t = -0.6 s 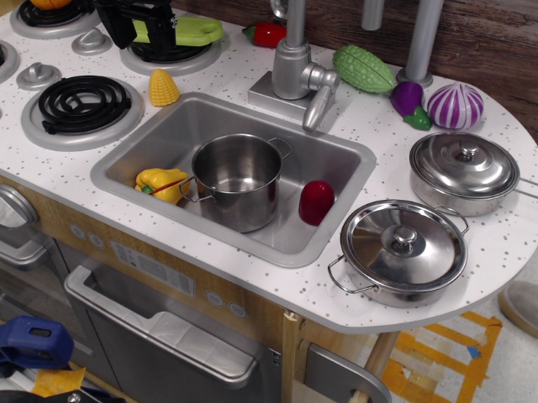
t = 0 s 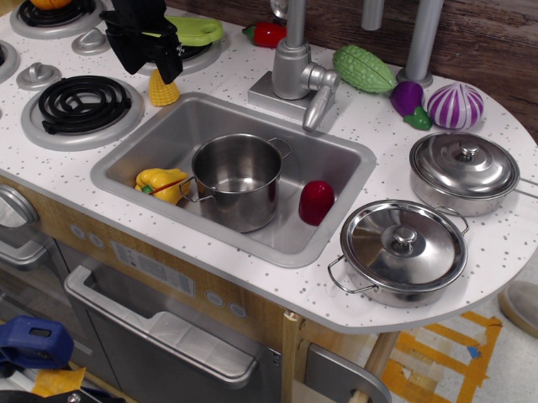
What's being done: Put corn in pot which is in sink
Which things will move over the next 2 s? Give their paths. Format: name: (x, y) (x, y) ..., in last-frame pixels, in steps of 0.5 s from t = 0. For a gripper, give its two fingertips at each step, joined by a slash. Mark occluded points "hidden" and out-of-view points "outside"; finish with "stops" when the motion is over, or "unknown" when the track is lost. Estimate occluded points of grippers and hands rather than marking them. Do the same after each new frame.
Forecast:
yellow toy corn: (163, 88) (163, 88) (167, 82) (188, 68) (210, 57)
black robot gripper: (132, 73)/(168, 83) (139, 86)/(172, 96) (148, 84)/(174, 92) (170, 70)/(198, 78) (190, 61)/(224, 66)

